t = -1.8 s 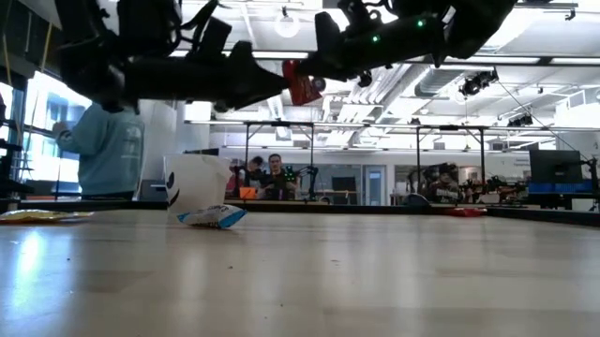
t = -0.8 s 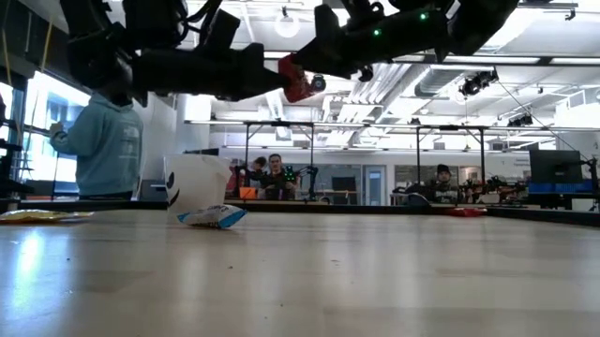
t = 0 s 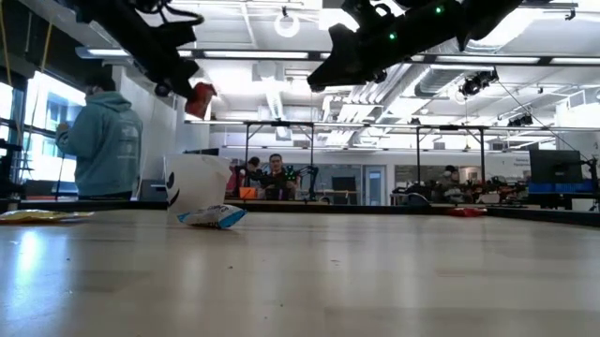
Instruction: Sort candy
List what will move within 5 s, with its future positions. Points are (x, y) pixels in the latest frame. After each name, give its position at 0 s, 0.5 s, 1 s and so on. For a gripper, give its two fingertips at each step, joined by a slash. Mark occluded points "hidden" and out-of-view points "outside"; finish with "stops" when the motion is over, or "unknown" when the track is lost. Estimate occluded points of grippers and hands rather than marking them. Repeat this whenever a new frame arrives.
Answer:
red candy packet: (200, 100) (200, 141) hidden hidden hidden hidden hidden hidden hidden hidden hidden
white and blue candy bar: (213, 216) (213, 216) (213, 216) (211, 216) (208, 216) (206, 215) (190, 143) (192, 125) (193, 116) (194, 116) (167, 97)
robot's left gripper: (195, 98)/(195, 98) (196, 141)/(196, 141) (201, 136)/(204, 139) (200, 102)/(203, 102) (201, 114)/(203, 110) (202, 104)/(202, 98) (176, 120)/(167, 103) (181, 145)/(165, 121) (186, 136)/(175, 122) (185, 126)/(183, 124) (172, 126)/(171, 125)
robot's right gripper: (308, 82)/(314, 84) (309, 92)/(314, 94) (282, 123)/(287, 127) (236, 174)/(250, 180) (230, 215)/(243, 221) (224, 220)/(224, 220) (216, 154)/(216, 154) (214, 136)/(214, 136) (215, 131)/(217, 130) (212, 134)/(220, 130) (211, 147)/(229, 139)

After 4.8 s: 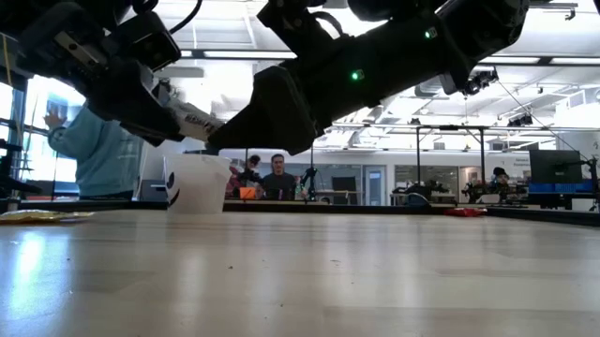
white and blue candy bar: (192, 123) (129, 58) hidden hidden hidden hidden hidden hidden hidden hidden hidden
yellow candy packet: (41, 216) (41, 216) (41, 216) (41, 216) (41, 216) (41, 216) (41, 216) (41, 216) (41, 216) (40, 216) (63, 214)
robot's left gripper: (179, 135)/(178, 135) (116, 77)/(114, 75) outside outside outside outside (92, 139)/(92, 139) (124, 189)/(118, 192) (105, 209)/(88, 213) (77, 212)/(55, 217) (56, 222)/(55, 222)
robot's right gripper: (212, 141)/(224, 135) (214, 156)/(233, 145) (219, 166)/(237, 153) (223, 172)/(240, 158) (223, 173)/(241, 161) (225, 177)/(242, 164) (229, 184)/(244, 169) (241, 185)/(250, 174) (266, 200)/(268, 195) stops

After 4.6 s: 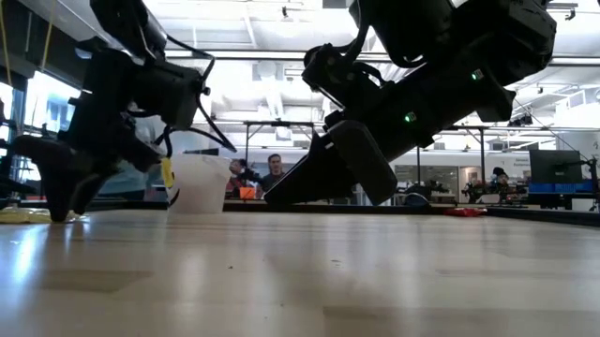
yellow candy packet: (39, 216) (72, 213) (158, 175) (270, 120) (309, 97) (311, 88) (319, 70) (405, 41) (542, 14) hidden hidden
robot's left gripper: (78, 212)/(57, 219) (78, 216)/(77, 217) (188, 178)/(188, 178) (283, 96)/(283, 96) (302, 79)/(302, 79) (305, 67)/(305, 67) (303, 61)/(305, 58) (301, 62)/(302, 51) (300, 99)/(303, 92) stops
robot's right gripper: (267, 200)/(269, 197) (269, 204)/(271, 200) (297, 168)/(298, 165) (297, 137)/(317, 133) (286, 101)/(318, 100) (307, 96)/(309, 95) (311, 80)/(312, 80) (387, 60)/(387, 61) outside outside outside

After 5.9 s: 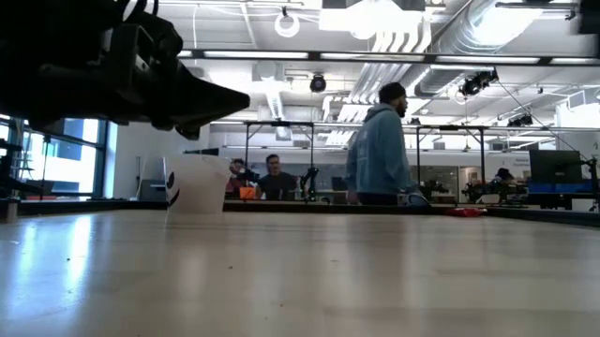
red candy packet: (466, 213) (466, 213) (466, 213) (466, 213) (466, 213) (466, 213) (467, 213) (470, 210) (448, 195) (360, 157) (277, 98)
robot's left gripper: (248, 103)/(248, 103) (248, 106)/(248, 106) (248, 107)/(248, 107) (248, 109)/(248, 109) (248, 113)/(248, 113) (250, 115)/(250, 115) (250, 115)/(250, 115) (250, 115)/(250, 115) (250, 108)/(250, 108) (213, 83)/(213, 83) (205, 87)/(205, 87)
robot's right gripper: outside (458, 145)/(459, 145) (444, 176)/(461, 173) (433, 185)/(448, 177) (444, 206)/(459, 197) (450, 210)/(462, 203) (449, 211)/(462, 203) (463, 209)/(464, 209) (461, 191)/(461, 191) (384, 159)/(384, 159) (281, 97)/(281, 97)

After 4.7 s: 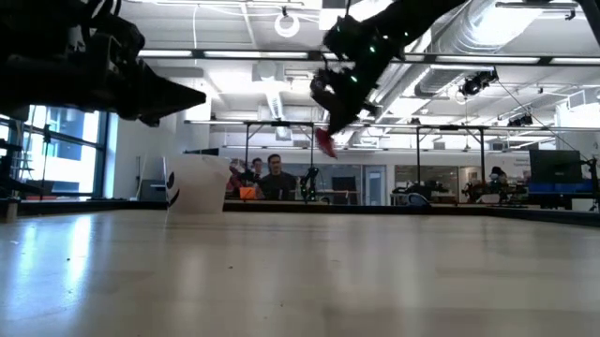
red candy packet: (325, 142) (264, 92) (235, 98) (219, 122) hidden hidden hidden hidden hidden hidden hidden
robot's left gripper: (205, 98)/(205, 98) (203, 74)/(203, 74) (196, 59)/(196, 59) (190, 53)/(190, 53) (189, 50)/(189, 50) (188, 51)/(188, 51) (186, 52)/(186, 52) (183, 55)/(183, 55) (174, 49)/(174, 49) (171, 44)/(171, 44) (168, 54)/(168, 54)
robot's right gripper: (332, 141)/(332, 141) (267, 83)/(267, 83) (232, 84)/(232, 84) (219, 134)/(219, 134) (219, 143)/(219, 143) (215, 147)/(225, 151) (240, 127)/(242, 127) (264, 125)/(264, 125) (335, 100)/(335, 100) (415, 95)/(415, 95) (435, 76)/(435, 76)

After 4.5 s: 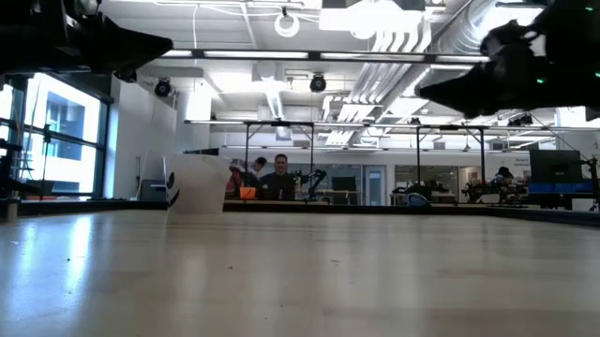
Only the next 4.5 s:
robot's left gripper: (171, 44)/(171, 44) (168, 54)/(168, 54) (153, 52)/(153, 52) (157, 66)/(157, 66) (164, 81)/(164, 81) (164, 92)/(164, 92) stops
robot's right gripper: (415, 95)/(415, 95) (435, 76)/(435, 76) (452, 67)/(452, 67) (461, 74)/(461, 74) (459, 81)/(459, 81) (459, 93)/(459, 93) stops

